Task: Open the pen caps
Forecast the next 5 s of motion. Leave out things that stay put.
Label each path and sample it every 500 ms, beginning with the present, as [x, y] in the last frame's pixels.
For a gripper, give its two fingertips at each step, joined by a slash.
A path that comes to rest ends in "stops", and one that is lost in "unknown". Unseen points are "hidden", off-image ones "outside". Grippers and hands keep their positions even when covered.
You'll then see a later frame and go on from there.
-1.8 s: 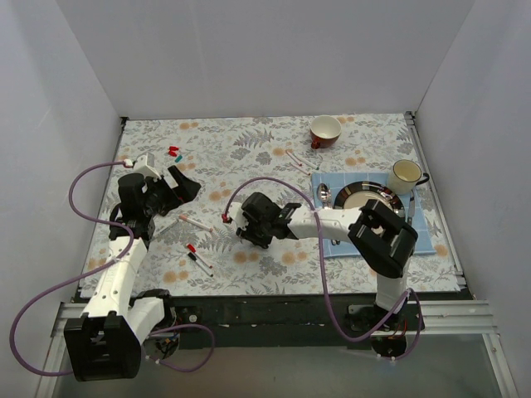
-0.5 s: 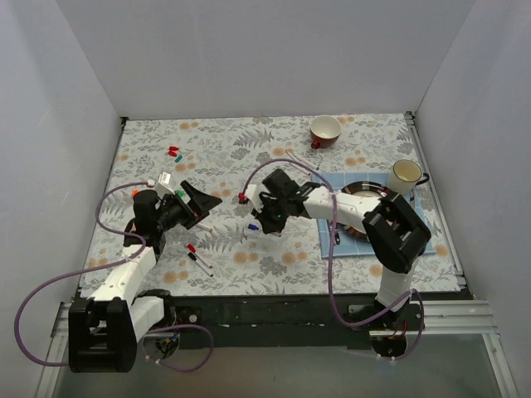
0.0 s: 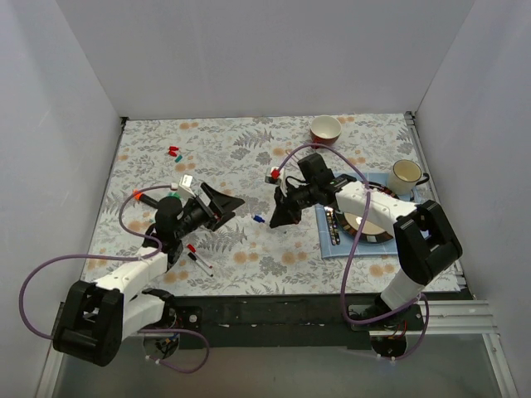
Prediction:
white pen with blue tip: [270, 225] [269, 227] [273, 224] [275, 222] [277, 220] [276, 218] [280, 222] [283, 221] [284, 218] [292, 207] [299, 189]
blue pen cap: [259, 219] [256, 221] [261, 217] [264, 214] [266, 211] [263, 207] [203, 153] [165, 162] [173, 163] stops
robot's left gripper: [235, 213]/[244, 200] [251, 215]/[260, 204] [257, 213]/[266, 205] [263, 210]/[265, 208] [265, 206]/[267, 204] [262, 200]/[264, 199] [197, 146]/[199, 144] [163, 162]/[165, 159] [166, 163]/[171, 153] [156, 154]/[168, 137] [182, 177]/[202, 167]
robot's right gripper: [269, 225]/[269, 225] [267, 227]/[267, 227] [270, 223]/[270, 223] [271, 221]/[271, 221] [269, 226]/[272, 217] [268, 220]/[268, 220] [268, 226]/[268, 226] [271, 225]/[271, 225] [274, 223]/[274, 223] [283, 211]/[283, 211] [290, 183]/[290, 183]

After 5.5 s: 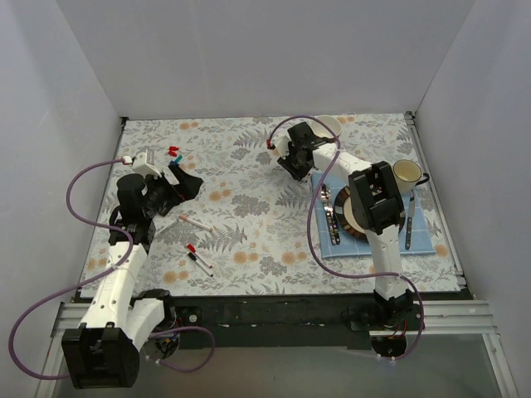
white pen with peach tip: [196, 223] [196, 223] [196, 223] [196, 223] [196, 223] [196, 223] [197, 223] [208, 219] [240, 216] [266, 215] [267, 216]
peach pen cap: [183, 217] hidden hidden hidden hidden hidden hidden hidden [233, 203] [261, 201] hidden
robot's left gripper: [178, 186]/[202, 179] [183, 193]/[205, 183] [189, 210]/[209, 195] [186, 218]/[194, 209] [180, 221]/[187, 213] [182, 220]/[186, 215] [181, 217]/[184, 215] [193, 211]/[195, 209] [236, 201]/[238, 200] [260, 198]/[262, 196] [259, 198]/[265, 195]
robot's right gripper: [294, 178]/[297, 174] [295, 180]/[300, 173] [284, 194]/[287, 187] [281, 194]/[284, 186] [281, 194]/[284, 187] [281, 195]/[284, 188] [281, 196]/[283, 189] [277, 206]/[280, 195] [265, 228]/[267, 217] [259, 227]/[262, 220] [261, 222]/[261, 222]

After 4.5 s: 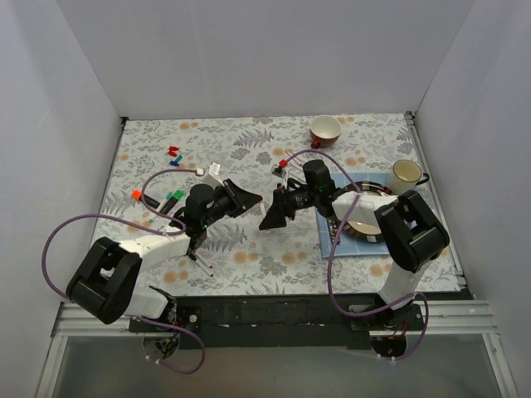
white pen with peach tip: [265, 215] [267, 216] [268, 217] [266, 217] [265, 217] [266, 217] [270, 214] [277, 204] [287, 165] [301, 170] [302, 170]
peach pen cap: [261, 201] hidden hidden hidden hidden hidden hidden [168, 158] hidden [168, 158] [168, 158]
robot's left gripper: [259, 197]/[261, 196] [259, 198]/[265, 195] [260, 200]/[267, 198] [267, 201]/[269, 201] [252, 181]/[253, 180] [194, 143]/[195, 141] [168, 170]/[170, 166] [160, 169]/[169, 153] [161, 167]/[179, 154] [175, 189]/[196, 180] [175, 189]/[196, 180]
robot's right gripper: [259, 227]/[262, 220] [261, 222]/[261, 222] [261, 224]/[261, 224] [261, 226]/[261, 226] [256, 215]/[256, 215] [260, 227]/[260, 227] [265, 221]/[265, 220] [272, 211]/[272, 210] [284, 172]/[285, 171] [298, 173]/[299, 172] [299, 173]/[301, 170]

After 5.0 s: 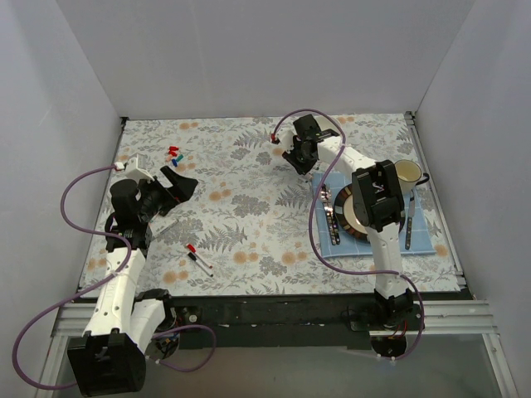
black highlighter with green tip: [171, 203] [171, 203] hidden [171, 203] [171, 203] [171, 203] [172, 205] [176, 207] [205, 212] [250, 216] [275, 215]
green highlighter cap: hidden hidden hidden [178, 195] [178, 195] [178, 195] [178, 196] [179, 197] [205, 201] [248, 205] [268, 203]
robot's left gripper: [175, 189]/[196, 180] [181, 192]/[200, 181] [179, 193]/[199, 183] [176, 192]/[190, 191] [174, 182]/[183, 182] [172, 190]/[183, 192] [174, 195]/[184, 196] [177, 196]/[184, 196] [191, 200]/[198, 198] [245, 201]/[249, 197] [267, 200]/[271, 196]
robot's right gripper: [299, 173]/[302, 170] [299, 175]/[302, 170] [288, 195]/[290, 189] [283, 199]/[285, 192] [282, 199]/[284, 193] [282, 202]/[283, 196] [282, 202]/[283, 196] [282, 202]/[283, 196] [278, 206]/[279, 200] [270, 226]/[273, 213] [266, 217]/[273, 207]

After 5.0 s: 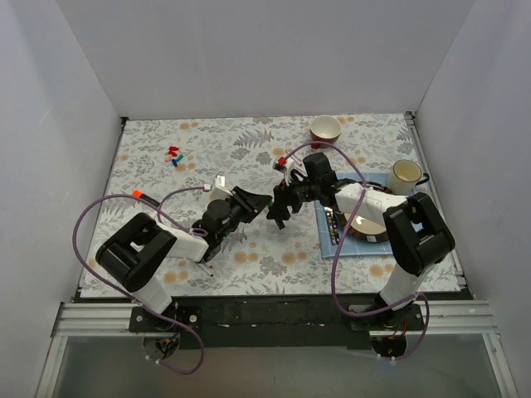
black highlighter with green tip: [276, 215] [276, 209] [275, 209] [274, 210] [274, 211] [272, 211] hidden hidden hidden hidden [267, 200]
green highlighter cap: [270, 203] [266, 201] [266, 202] [265, 204] [264, 205] [263, 206] hidden hidden hidden hidden [231, 181]
robot's left gripper: [267, 200]/[271, 196] [261, 197]/[265, 193] [258, 204]/[267, 202] [265, 217]/[271, 216] [266, 215]/[271, 215] [267, 211]/[272, 212] [272, 203]/[275, 204] [274, 204]/[276, 204] [273, 200]/[275, 201] [267, 192]/[268, 193] [237, 163]/[238, 164]
robot's right gripper: [266, 217]/[273, 207] [268, 216]/[269, 215] [269, 220]/[269, 219] [268, 226]/[267, 225] [267, 227]/[267, 226] [266, 228]/[266, 227] [266, 229]/[266, 228] [267, 227]/[267, 226] [267, 227]/[267, 226] [263, 221]/[262, 220] [260, 215]/[259, 214]

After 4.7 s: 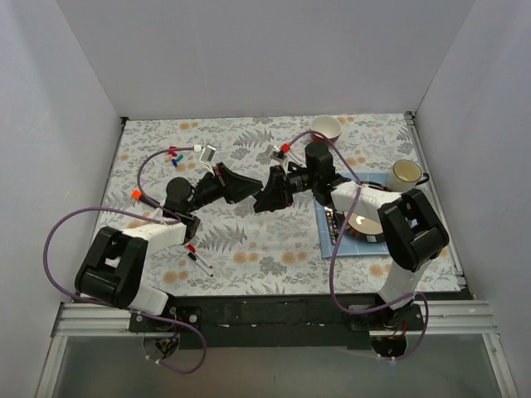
black highlighter with green tip: [264, 197] [270, 202] [277, 206] [281, 201] [290, 180] [293, 177] [294, 180] stops
green highlighter cap: [256, 193] [211, 171] [168, 152] [169, 164] [172, 167] stops
robot's left gripper: [260, 180]/[261, 182] [208, 137]/[209, 138] [169, 146]/[170, 144] [165, 164]/[167, 159] [152, 165]/[163, 150] [154, 176]/[169, 159] [165, 200]/[179, 182] [153, 199]/[172, 185] [154, 197]/[175, 191] [162, 196]/[176, 193] [162, 196]/[177, 194]
robot's right gripper: [256, 210]/[255, 208] [268, 225]/[267, 224] [271, 216]/[271, 214] [276, 211]/[277, 209] [287, 189]/[288, 187] [290, 184]/[295, 179] [292, 179]/[298, 171] [283, 198]/[286, 188] [278, 201]/[280, 191] stops

